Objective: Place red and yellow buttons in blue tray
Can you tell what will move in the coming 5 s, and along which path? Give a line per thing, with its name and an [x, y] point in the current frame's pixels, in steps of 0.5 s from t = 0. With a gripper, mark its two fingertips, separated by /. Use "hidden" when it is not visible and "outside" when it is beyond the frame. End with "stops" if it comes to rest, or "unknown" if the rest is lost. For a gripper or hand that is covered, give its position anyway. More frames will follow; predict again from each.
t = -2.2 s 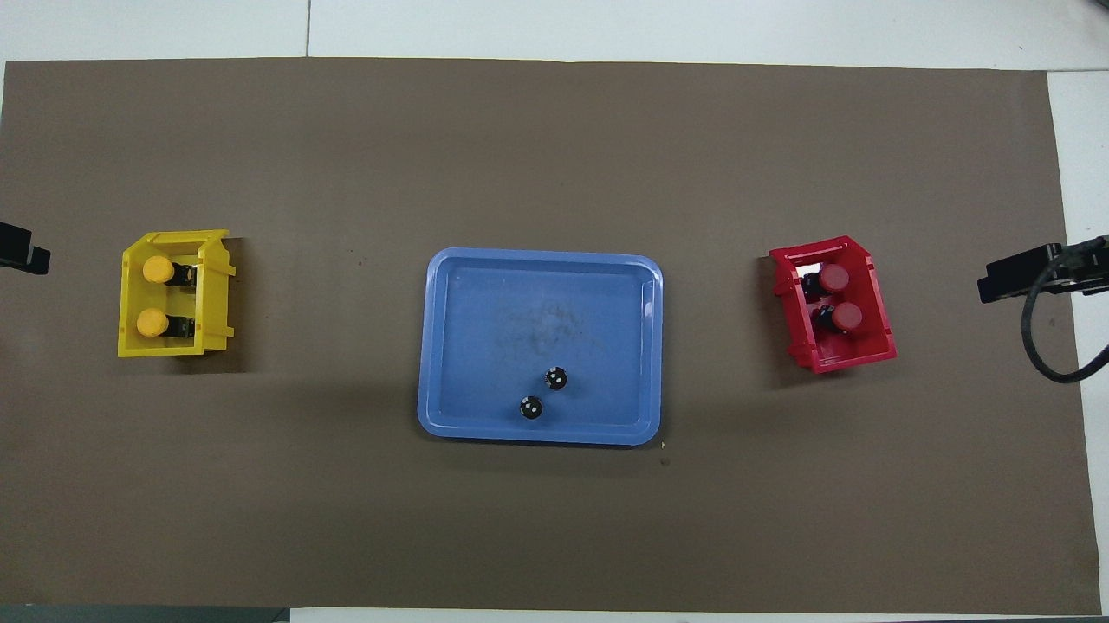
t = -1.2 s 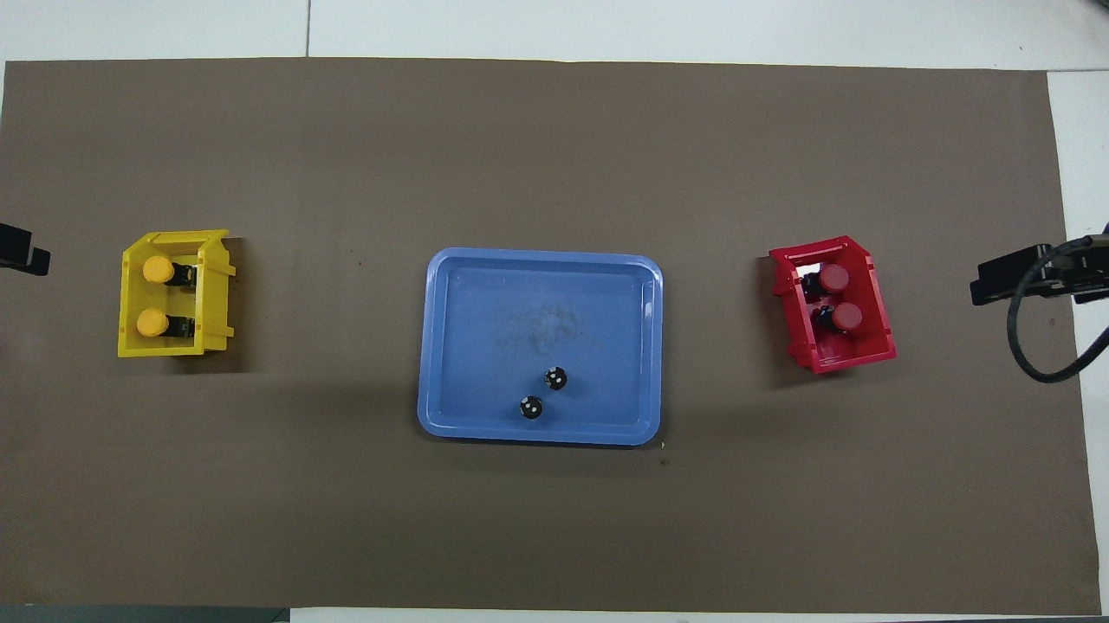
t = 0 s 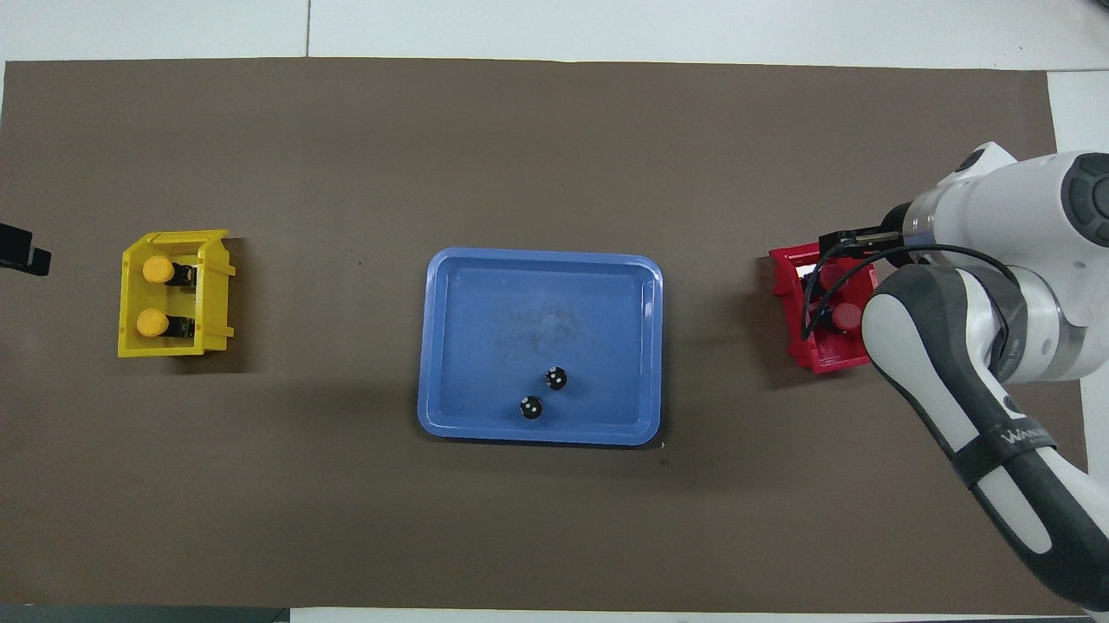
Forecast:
red button: [828, 280] [828, 280] [828, 280] [828, 280] hidden hidden hidden hidden [561, 311] stops
yellow button: [166, 272] [166, 272] [166, 272] [166, 272] [166, 272] [166, 272] [166, 272] [166, 272] [167, 269] [170, 251] [257, 249]
robot's left gripper: [36, 262]/outside [75, 264]/outside [58, 268]/outside [59, 271]/outside [79, 250]/outside [158, 259]/[112, 262] [168, 251]/[124, 256] [180, 252]/[138, 256] [174, 260]/[132, 265] [168, 260]/[139, 263] [277, 223]/[245, 230]
robot's right gripper: [877, 245]/[826, 248] [849, 261]/[802, 265] [846, 271]/[802, 275] [837, 277]/[811, 279] [835, 242]/[805, 243] [634, 260]/[605, 255] [568, 309]/[541, 304] [598, 298]/[545, 288] [839, 253]/[763, 253] [896, 290]/[839, 296] [872, 301]/[825, 306]

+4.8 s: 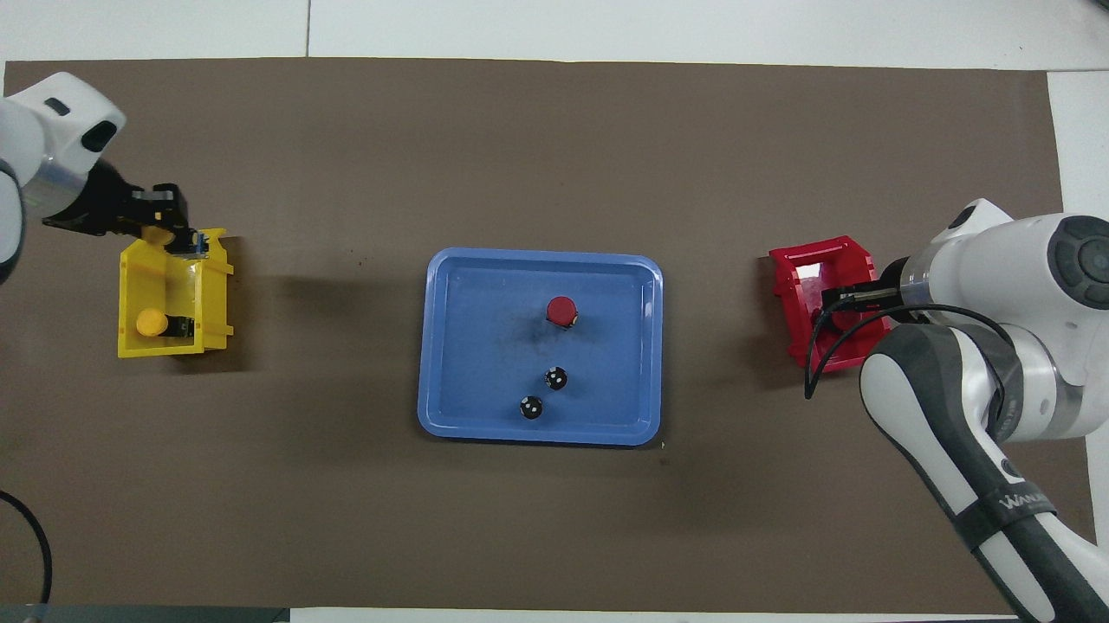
red button: [840, 317] [840, 317] [840, 317] hidden hidden hidden hidden [612, 317] stops
yellow button: [172, 239] [427, 272] [502, 308] stops
yellow button: [161, 324] hidden [161, 324] [161, 324] [161, 324] [161, 324] [161, 324] [161, 324] [161, 324] [168, 307] [181, 282]
robot's left gripper: [185, 226]/[153, 230] [440, 259]/[411, 267] [506, 296]/[480, 303] [506, 290]/[448, 305] [296, 254]/[224, 267] [162, 280]/[120, 287] [166, 303]/[131, 308] [166, 307]/[127, 312] [169, 310]/[130, 316] [159, 309]/[132, 313] [178, 265]/[146, 273]
robot's right gripper: [877, 296]/[829, 300] [870, 308]/[825, 312] [854, 316]/[828, 319] [874, 290]/[846, 294] [743, 258]/[713, 256] [636, 303]/[610, 300] [624, 321]/[598, 319] [712, 281]/[645, 268] [953, 297]/[858, 286] [1026, 284]/[927, 274] [1027, 285]/[930, 273]

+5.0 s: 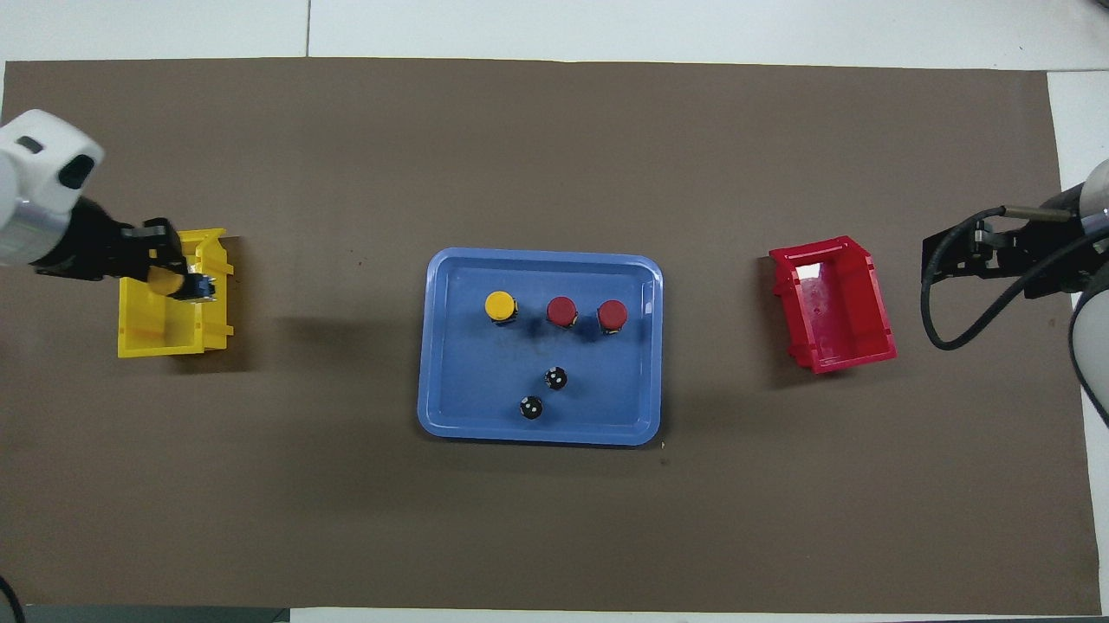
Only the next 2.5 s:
yellow button: [178, 282] [412, 308] [446, 313] stops
robot's left gripper: [176, 266]/[144, 273] [420, 292]/[391, 298] [454, 298]/[427, 304] [459, 297]/[423, 304] [426, 287]/[357, 299] [246, 251]/[165, 263]

